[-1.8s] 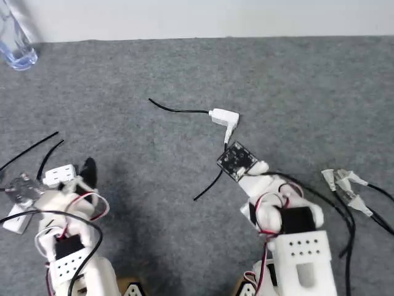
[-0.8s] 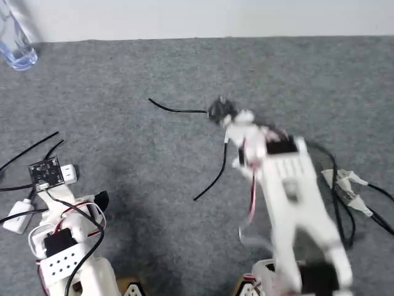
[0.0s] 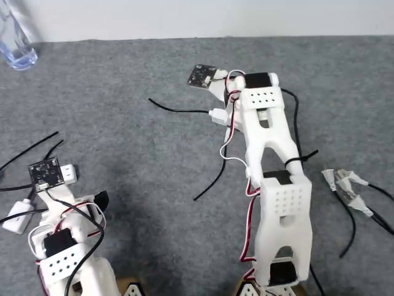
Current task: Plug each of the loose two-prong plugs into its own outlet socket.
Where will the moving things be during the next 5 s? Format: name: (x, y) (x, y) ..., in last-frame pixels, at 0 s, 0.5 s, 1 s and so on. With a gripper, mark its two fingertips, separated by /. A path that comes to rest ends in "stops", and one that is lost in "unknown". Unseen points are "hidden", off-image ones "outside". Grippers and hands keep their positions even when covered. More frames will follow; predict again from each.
white outlet socket with plug inserted: (225, 119) (219, 118) (213, 114) (211, 112) stops
left gripper: (86, 200)/(106, 191) (86, 200)/(106, 191) (86, 200)/(106, 191) (86, 200)/(106, 191) (85, 199)/(105, 190) (84, 199)/(105, 189) (82, 196)/(103, 186) (74, 191)/(91, 186) (63, 184)/(74, 189) (52, 177)/(56, 191) (60, 186)/(64, 209)
right gripper: (234, 120)/(233, 128) (229, 123)/(229, 132) (225, 120)/(226, 130) (227, 126)/(231, 137) (237, 141)/(242, 156) (243, 163)/(246, 178) (246, 181)/(248, 195) (247, 186)/(249, 201) (246, 187)/(247, 201) (245, 187)/(246, 201) (243, 187)/(244, 202)

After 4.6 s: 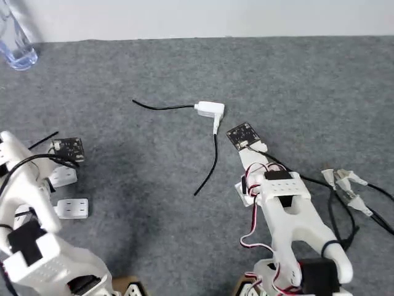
white outlet socket with black cord: (71, 208) (71, 208) (73, 206) (83, 203) (125, 207) (173, 215) (180, 219) (187, 223) (190, 225) stops
left gripper: (49, 176)/(53, 192) (62, 188)/(67, 213) (71, 195)/(76, 221) (81, 192)/(83, 214) (121, 197)/(122, 218) (169, 205)/(170, 227) (177, 209)/(180, 234) (185, 212)/(189, 240) (173, 189)/(186, 215) (130, 197)/(150, 206) (122, 204)/(143, 207)
right gripper: (245, 187)/(246, 201) (243, 188)/(243, 202) (241, 188)/(242, 202) (241, 188)/(242, 202) (245, 186)/(246, 201) (250, 184)/(252, 198) (251, 184)/(252, 198) (252, 184)/(253, 198) (252, 184)/(254, 198) (259, 180)/(261, 195) (311, 165)/(315, 182)

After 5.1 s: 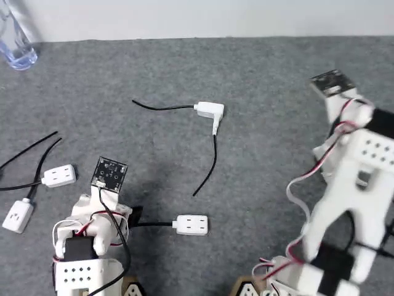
white two-prong plug with black cord: hidden (360, 205) (360, 205) (360, 205) (356, 204) (350, 201) (301, 200) (260, 203) (249, 202) stops
right gripper: (324, 162)/(329, 179) (355, 187)/(350, 201) (365, 201)/(357, 213) (363, 201)/(357, 212) (359, 198)/(353, 210) (353, 196)/(348, 207) (302, 194)/(299, 205) (260, 197)/(259, 208) (249, 195)/(249, 206) (247, 192)/(247, 202) (247, 197)/(248, 212)

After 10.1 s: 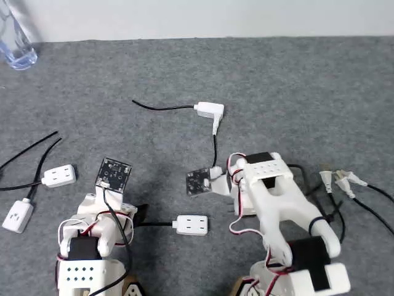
white two-prong plug with black cord: (244, 207) (228, 211) (222, 207) (215, 206) (213, 204) (212, 202) (214, 201) (216, 201) (218, 204) (238, 204) (244, 206)
left gripper: (128, 203)/(149, 205) (135, 183)/(168, 188) (156, 184)/(191, 188) (169, 183)/(205, 188) (168, 182)/(204, 187) (167, 182)/(203, 186) (168, 182)/(204, 185) (166, 182)/(203, 183) (159, 179)/(197, 180) stops
right gripper: (244, 201)/(244, 212) (229, 205)/(229, 216) (224, 202)/(222, 213) (217, 200)/(216, 211) (216, 198)/(215, 209) (215, 197)/(213, 207) (217, 195)/(215, 206) (225, 194)/(224, 205) (244, 194)/(242, 206) (274, 196)/(272, 209) (273, 209)/(271, 221)

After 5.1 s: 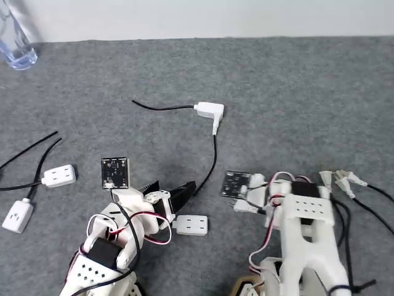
white two-prong plug with black cord: (245, 207) (241, 209) (235, 212) (228, 216) (223, 219) (227, 217) (229, 219) (240, 206) (252, 199) (254, 215) (251, 226)
right gripper: (273, 212)/(271, 224) (272, 218)/(270, 229) (261, 219)/(257, 229) (241, 217)/(237, 227) (227, 215)/(222, 225) (230, 213)/(225, 223) (232, 214)/(227, 224) (243, 202)/(239, 212) (255, 194)/(252, 204) (256, 210)/(254, 220) (253, 221)/(251, 231)

